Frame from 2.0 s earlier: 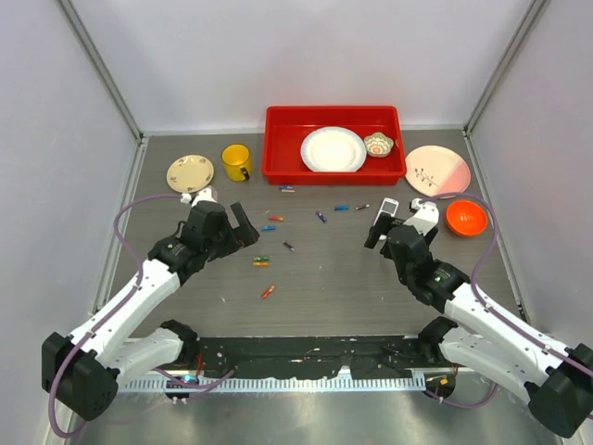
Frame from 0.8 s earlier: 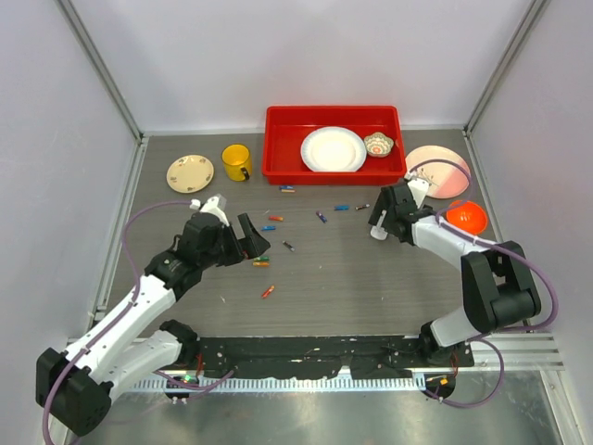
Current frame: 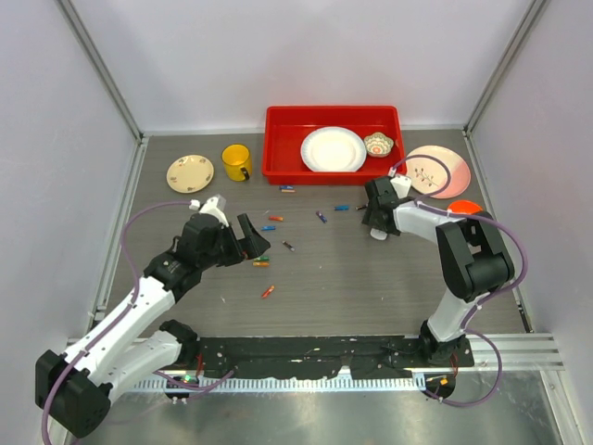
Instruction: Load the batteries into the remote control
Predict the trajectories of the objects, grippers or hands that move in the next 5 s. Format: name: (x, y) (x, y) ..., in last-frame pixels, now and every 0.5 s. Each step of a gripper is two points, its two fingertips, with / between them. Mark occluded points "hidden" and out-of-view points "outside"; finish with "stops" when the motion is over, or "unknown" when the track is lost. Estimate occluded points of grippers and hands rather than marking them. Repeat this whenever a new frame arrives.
white remote control: (384, 219) (369, 227) (346, 254) (333, 264) (333, 264) (333, 263) (333, 263) (333, 263) (333, 263) (330, 265) (324, 266)
robot's left gripper: (242, 252)/(269, 244) (241, 252)/(267, 244) (242, 254)/(268, 245) (241, 257)/(267, 248) (245, 259)/(272, 251) (305, 252)/(336, 256) (322, 250)/(353, 256) (317, 254)/(345, 261) (319, 255)/(344, 261) (329, 256)/(344, 259) (315, 253)/(329, 253)
robot's right gripper: (373, 222)/(392, 228) (358, 231)/(375, 234) (330, 270)/(348, 270) (322, 269)/(343, 271) (322, 253)/(352, 257) (367, 250)/(398, 258) (376, 252)/(407, 260) (375, 254)/(406, 261) (375, 255)/(405, 262) (374, 255)/(405, 262) (375, 243)/(405, 252)

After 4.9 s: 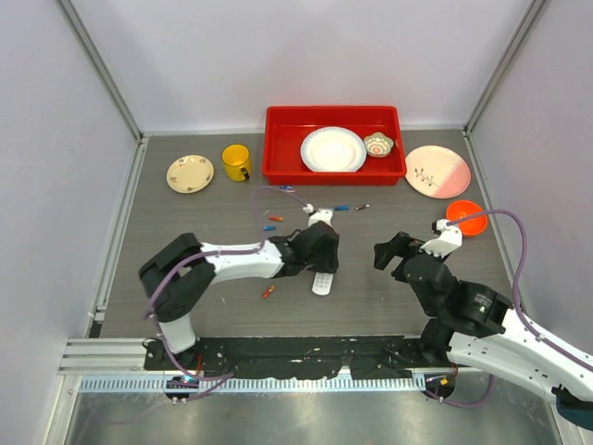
white remote control: (326, 271) (310, 240) (306, 236) (305, 235) (305, 235) (306, 234) (320, 231) (329, 234) (332, 237) stops
robot's left gripper: (321, 260)/(336, 263) (304, 226)/(312, 222) (306, 226)/(307, 224) (306, 225)/(306, 223) (308, 225)/(307, 223) (309, 224)/(308, 222) (306, 224)/(309, 220) (305, 221)/(327, 219) (307, 233)/(333, 232) (321, 233)/(342, 232) (326, 231)/(344, 230)
robot's right gripper: (376, 246)/(406, 255) (345, 240)/(372, 244) (317, 246)/(332, 248) (303, 254)/(314, 253) (297, 253)/(304, 251) (296, 255)/(300, 253) (309, 260)/(318, 255) (327, 262)/(343, 255) stops

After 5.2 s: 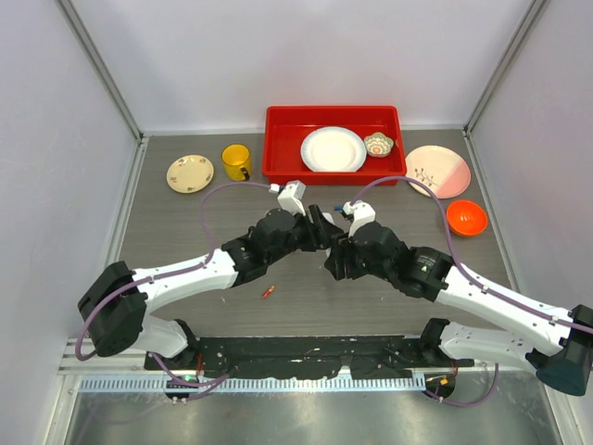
white remote control: (331, 238) (335, 237) (326, 246) (318, 246) (308, 246) (299, 254) stops
white battery cover: hidden hidden (325, 264) (322, 262) (313, 260) (304, 268) stops
robot's left gripper: (329, 231)/(342, 231) (340, 228)/(344, 227) (327, 235)/(331, 235) (324, 228)/(328, 227) (308, 231)/(312, 231) (300, 241)/(305, 241) stops
robot's right gripper: (327, 264)/(343, 258) (329, 265)/(345, 259) (329, 263)/(349, 256) (323, 262)/(345, 255) (336, 259)/(356, 259) (325, 260)/(339, 263) (314, 264)/(321, 269) (310, 267)/(314, 275) (311, 269)/(315, 277) (310, 269)/(314, 277) (308, 265)/(310, 272)

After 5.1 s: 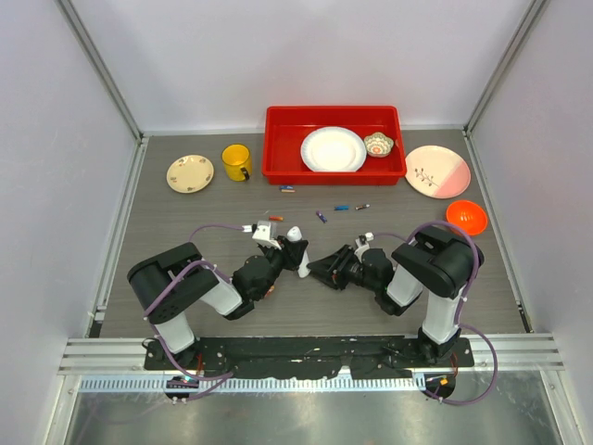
white battery cover: (303, 265) (302, 265) (302, 264) (302, 263) (302, 264) (303, 264) (304, 264) (306, 264) (307, 267) (308, 270) (316, 276)
robot's left gripper: (301, 239)/(306, 240) (300, 239)/(305, 240) (299, 238)/(305, 239) (299, 238)/(304, 239) (299, 238)/(305, 239) (300, 239)/(306, 240) (301, 239)/(306, 240) (300, 239)/(306, 241) (299, 240)/(305, 241) (297, 240)/(303, 241) (287, 237)/(293, 238)
robot's right gripper: (308, 266)/(310, 272) (307, 265)/(309, 270) (307, 266)/(308, 268) (307, 267)/(308, 268) (308, 268)/(308, 268) (309, 269)/(309, 269) (310, 269)/(310, 270) (311, 270)/(311, 271) (314, 274)/(314, 274) (317, 276)/(318, 279) (316, 252)/(322, 257)

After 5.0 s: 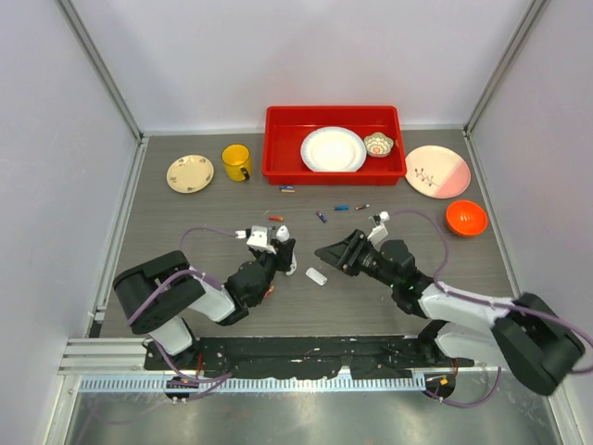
white remote control: (286, 250) (287, 222) (293, 247) (296, 253) (300, 256) (301, 257) (302, 260) (304, 263) (299, 257) (277, 256) (267, 258)
robot's left gripper: (287, 237)/(293, 238) (288, 207)/(291, 207) (299, 235)/(299, 232) (301, 239)/(301, 237) (308, 244)/(308, 242) (309, 243)/(309, 242) (313, 249)/(312, 246) (314, 253)/(314, 251) (311, 251)/(312, 250) (278, 241)/(280, 239) (268, 239)/(269, 236)
robot's right gripper: (317, 251)/(322, 256) (323, 246)/(335, 246) (322, 254)/(334, 251) (311, 262)/(318, 263) (302, 266)/(306, 267) (300, 269)/(301, 269) (303, 274)/(304, 273) (305, 276)/(306, 276) (307, 263)/(314, 261) (344, 237)/(362, 237) (349, 220)/(371, 220)

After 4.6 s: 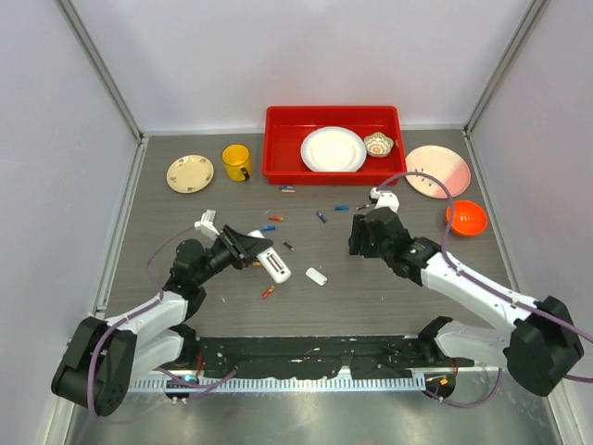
white remote control: (269, 257) (267, 258) (265, 260) (264, 261) (265, 263) (266, 264) (272, 268) (280, 272) (281, 275) (278, 278) (277, 279)
robot's left gripper: (270, 244)/(271, 241) (268, 239)/(269, 237) (269, 246)/(270, 244) (268, 246)/(269, 245) (269, 247)/(270, 245) (270, 250)/(271, 248) (271, 253)/(270, 254) (287, 259)/(287, 260) (292, 272)/(292, 275) (282, 267)/(284, 273) (283, 267)/(285, 272)
robot's right gripper: (350, 242)/(370, 242) (350, 220)/(371, 219) (318, 217)/(335, 214) (318, 217)/(329, 215) (323, 218)/(326, 217) (331, 232)/(334, 232) (351, 257)/(354, 257) (349, 255)/(352, 254) stops

